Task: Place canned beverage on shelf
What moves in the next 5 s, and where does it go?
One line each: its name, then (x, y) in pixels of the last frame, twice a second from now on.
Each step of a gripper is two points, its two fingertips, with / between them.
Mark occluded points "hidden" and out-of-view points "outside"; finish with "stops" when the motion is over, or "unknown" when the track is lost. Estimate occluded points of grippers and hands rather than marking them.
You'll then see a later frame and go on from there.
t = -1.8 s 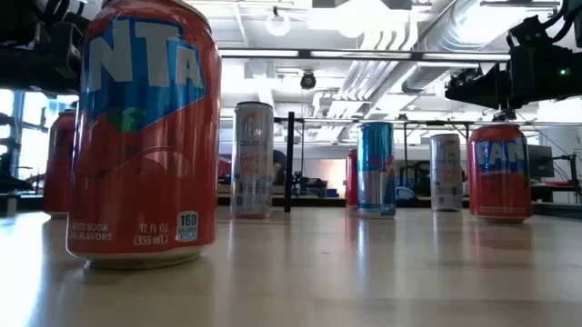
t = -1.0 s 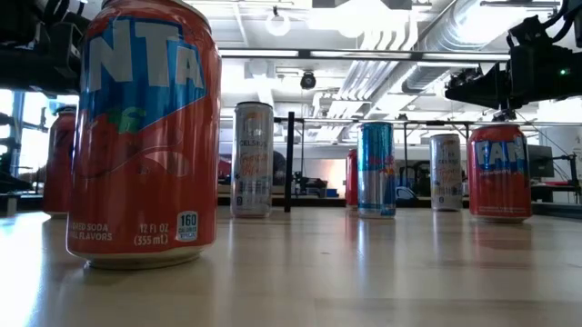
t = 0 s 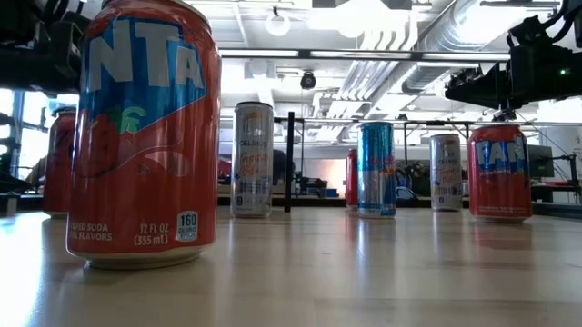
robot's left gripper: (154, 70)/(154, 70) (149, 29)/(149, 29) (163, 46)/(163, 46) (140, 52)/(140, 52) (95, 69)/(95, 69) (76, 85)/(72, 75) (78, 94)/(77, 77) (71, 110)/(76, 100) (74, 115)/(81, 108) (121, 106)/(130, 98) (189, 97)/(195, 92)

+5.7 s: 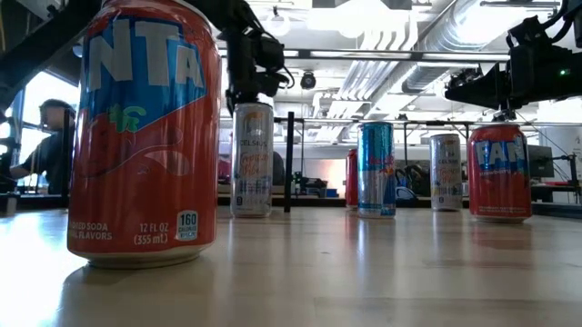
robot's left gripper: (237, 126)/(240, 124) (246, 127)/(249, 124) (247, 127)/(252, 123) (251, 122)/(256, 119) (241, 88)/(246, 86) (240, 108)/(241, 108) (255, 130)/(255, 130) (254, 146)/(254, 146) (237, 158)/(237, 158) (235, 148)/(235, 148) (240, 143)/(240, 143)

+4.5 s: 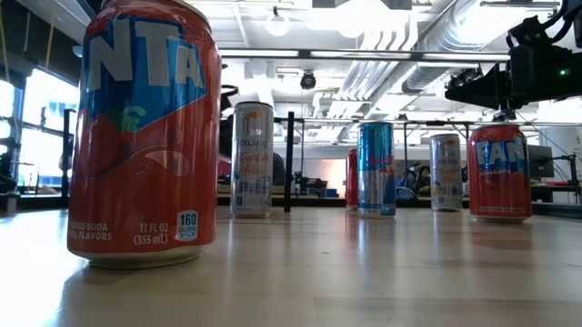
robot's left gripper: (235, 148)/(235, 148) (240, 143)/(240, 143) (243, 141)/(243, 141) (243, 135)/(243, 135) (259, 125)/(259, 125) (252, 119)/(252, 119) (234, 103)/(234, 103) (224, 99)/(224, 99) (219, 101)/(219, 101) stops
robot's right gripper: (446, 95)/(446, 95) (446, 95)/(446, 95) (446, 95)/(446, 95) (446, 95)/(446, 95) (446, 95)/(446, 95) (446, 95)/(446, 95) (446, 89)/(446, 89) (440, 56)/(440, 56) (389, 90)/(392, 92) (360, 127)/(364, 130) (362, 147)/(361, 148)

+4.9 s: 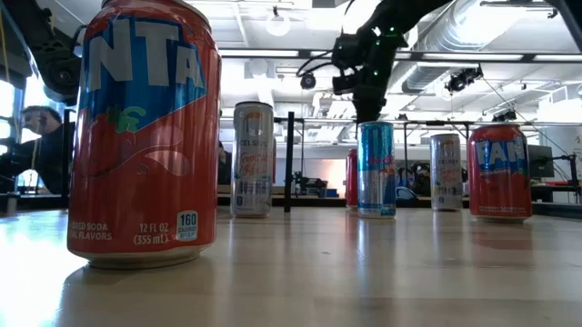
red Coca-Cola can: (362, 179) (362, 179) (362, 179) (349, 132) (303, 88) (265, 82) (247, 125) (252, 144) (255, 150) (262, 153) (266, 153)
robot's left gripper: (219, 105)/(219, 105) (219, 106)/(219, 106) (219, 108)/(219, 108) (212, 112)/(212, 112) (213, 111)/(213, 111) (213, 110)/(213, 110) (212, 111)/(212, 111) stops
robot's right gripper: (357, 142)/(359, 143) (361, 158)/(358, 159) (361, 160)/(360, 160) (351, 111)/(354, 117) (304, 24)/(312, 40) (263, 41)/(271, 53) (250, 99)/(259, 105) (253, 115)/(261, 118) (256, 126)/(263, 127) (247, 120)/(255, 120) (258, 102)/(264, 102)

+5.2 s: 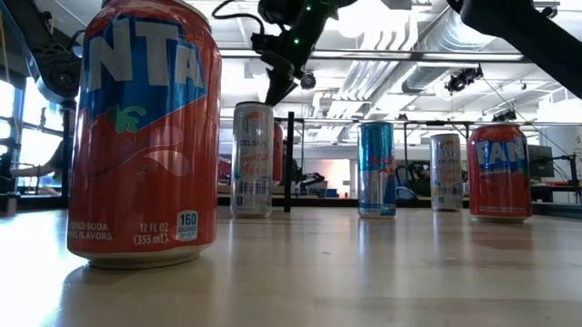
robot's left gripper: (212, 115)/(212, 115) (212, 115)/(212, 115) (212, 115)/(212, 115) (212, 115)/(212, 115) (212, 116)/(212, 116) (212, 116)/(212, 116) (212, 117)/(212, 117) (219, 110)/(219, 110) (230, 81)/(228, 77) (228, 92)/(228, 70) (230, 110)/(233, 90)
robot's right gripper: (266, 108)/(267, 108) (266, 122)/(266, 122) (261, 124)/(261, 124) (265, 115)/(265, 115) (261, 127)/(261, 127) (261, 120)/(261, 120) (239, 89)/(239, 89) (283, 67)/(283, 67) (340, 73)/(340, 73) stops

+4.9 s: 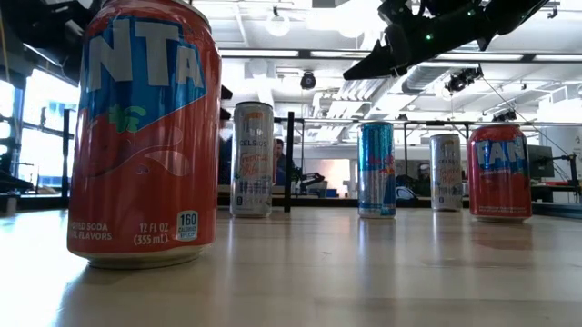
slim white Celsius can: (252, 160) (253, 160) (253, 160) (246, 160) (228, 125) (214, 107) (216, 129) (220, 139) (224, 148) stops
robot's left gripper: (229, 105)/(231, 84) (241, 111)/(245, 91) (256, 112)/(262, 95) (261, 111)/(265, 99) (237, 72)/(235, 60) (218, 64)/(216, 57) (226, 94)/(225, 88) (226, 106)/(224, 100) (230, 116)/(227, 111) stops

